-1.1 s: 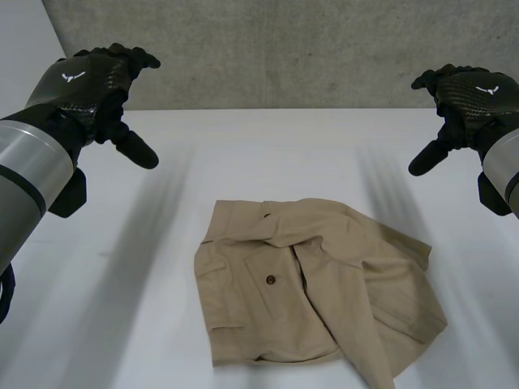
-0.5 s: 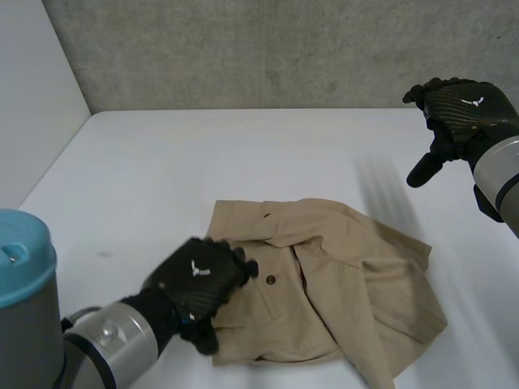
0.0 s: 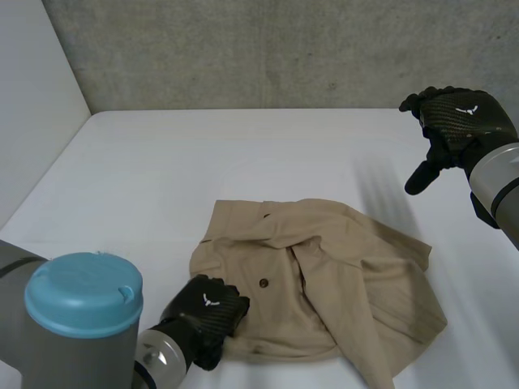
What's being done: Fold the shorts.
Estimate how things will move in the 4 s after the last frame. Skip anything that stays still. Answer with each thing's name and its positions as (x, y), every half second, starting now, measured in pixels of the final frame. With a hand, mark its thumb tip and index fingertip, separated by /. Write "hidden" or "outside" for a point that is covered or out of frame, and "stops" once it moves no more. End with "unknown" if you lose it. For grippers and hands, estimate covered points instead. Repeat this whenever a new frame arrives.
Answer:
tan shorts: (314, 283) (191, 249) (163, 244) (232, 267) (232, 266) (232, 265) (212, 245) (163, 196) (133, 166)
left robot hand: (217, 355)/(245, 307) (135, 196)/(143, 160) (182, 158)/(193, 112) (279, 253)/(306, 184) (201, 279)/(215, 217) (186, 311)/(195, 260) (165, 279)/(171, 237) (136, 152)/(141, 115) (118, 75)/(122, 42)
right robot hand: (409, 190)/(401, 109) (406, 198)/(397, 119) (411, 194)/(404, 115) (405, 213)/(382, 142) (375, 259)/(329, 210) (358, 252)/(330, 222) (341, 231)/(323, 200) (325, 190)/(307, 130) (315, 166)/(297, 88)

